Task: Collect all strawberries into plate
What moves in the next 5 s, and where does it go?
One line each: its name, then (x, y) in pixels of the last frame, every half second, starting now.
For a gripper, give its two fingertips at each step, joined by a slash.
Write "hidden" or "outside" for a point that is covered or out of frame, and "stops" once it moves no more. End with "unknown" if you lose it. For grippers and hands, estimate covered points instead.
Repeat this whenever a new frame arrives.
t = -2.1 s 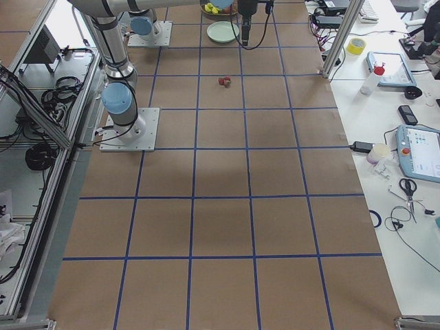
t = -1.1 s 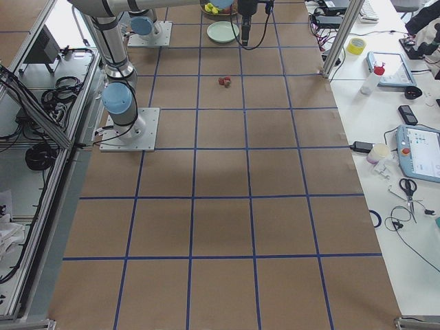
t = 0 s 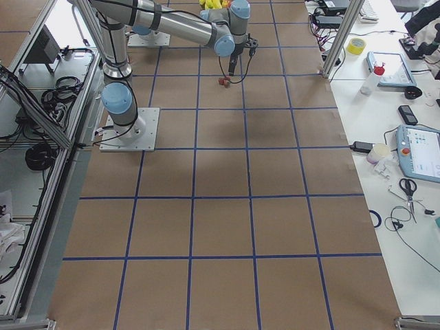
red strawberry: (227, 79) (227, 79) (227, 79) (227, 79) (227, 76) (226, 71) (226, 67) (225, 66) (224, 65) (223, 65) hidden
robot's left gripper: outside outside outside outside outside stops
robot's right gripper: (235, 63)/(231, 75) (232, 64)/(234, 77) (230, 68)/(237, 80) (227, 71)/(233, 81) (227, 77)/(230, 82) (228, 76)/(230, 80) (228, 62)/(228, 66) (226, 59)/(226, 64) (228, 57)/(228, 70) (228, 66)/(225, 77) (223, 74)/(216, 83)

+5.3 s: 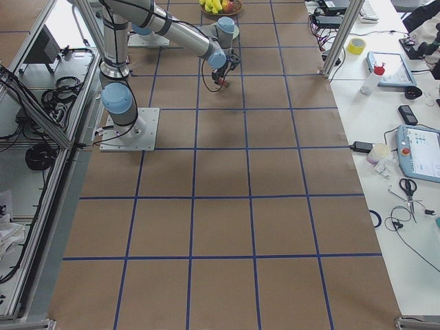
red strawberry: (219, 81) (219, 73) (219, 66) (217, 59) (212, 54) hidden hidden hidden hidden hidden (211, 53)
red strawberry: (226, 84) (226, 84) (226, 84) (226, 84) (226, 84) (226, 84) (226, 84) (226, 84) (228, 75) (230, 62) (231, 52)
robot's right gripper: (221, 78)/(216, 84) (221, 81)/(218, 84) (223, 68)/(221, 71) (222, 60)/(220, 64) (227, 57)/(222, 66) (235, 64)/(230, 75) (231, 77)/(225, 86) (228, 82)/(224, 89) (230, 80)/(227, 83) (233, 59)/(230, 63) (235, 51)/(232, 55)

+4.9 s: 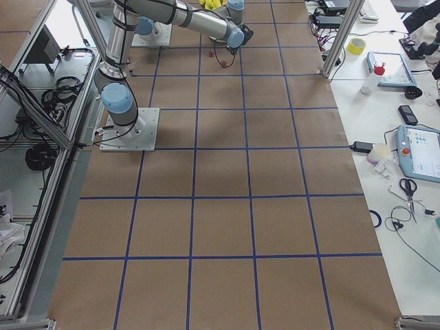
red strawberry: (223, 65) (223, 65) (223, 65) (223, 65) (223, 65) (223, 65) (223, 65) (223, 65) (223, 65) (229, 52) (234, 34)
red strawberry: (232, 52) (228, 52) (224, 52) stops
robot's left gripper: outside/(229, 3) outside/(229, 4) outside/(230, 4) outside/(229, 4) (228, 6)/(226, 15) (223, 34)/(220, 41) (225, 49)/(222, 55) (227, 56)/(224, 63) (225, 63)/(223, 67) (230, 55)/(229, 58) (235, 31)/(234, 34)
robot's right gripper: (236, 51)/(232, 54) (229, 54)/(225, 58) (230, 47)/(222, 56) (241, 45)/(237, 57) (248, 42)/(247, 55) (245, 30)/(244, 44) stops

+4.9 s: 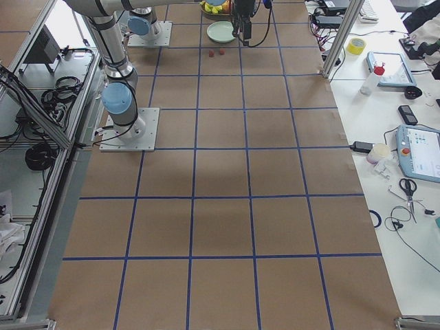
red strawberry: (235, 34) (229, 32) (222, 29) (217, 27) stops
red strawberry: (221, 52) (221, 52) (221, 52) (221, 52) (221, 52) (221, 52) (221, 52) (223, 49) (228, 40) (229, 28) (223, 26)
robot's left gripper: (235, 34)/(234, 38) (230, 23)/(230, 25) (225, 22)/(225, 26) (227, 22)/(227, 29) (226, 31)/(227, 39) (223, 41)/(223, 49) (220, 45)/(220, 54) (219, 51)/(219, 55) (225, 44)/(225, 47) (228, 22)/(228, 24) (224, 21)/(225, 24)

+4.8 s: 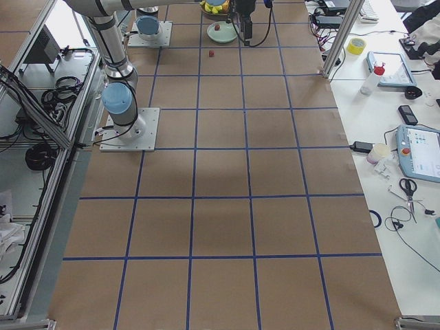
red strawberry: (211, 53) (211, 53) (211, 53) (211, 53) (211, 53) (211, 53) (217, 44) (225, 31) (232, 21) (230, 27) (229, 33)
red strawberry: (229, 22) (217, 29) (215, 30) stops
robot's left gripper: (225, 21)/(225, 23) (224, 18)/(226, 24) (224, 25)/(227, 31) (219, 38)/(221, 46) (214, 46)/(215, 54) (210, 51)/(211, 56) (215, 48)/(216, 51) (228, 23)/(229, 26) (226, 17)/(227, 20) (228, 9)/(230, 16) outside

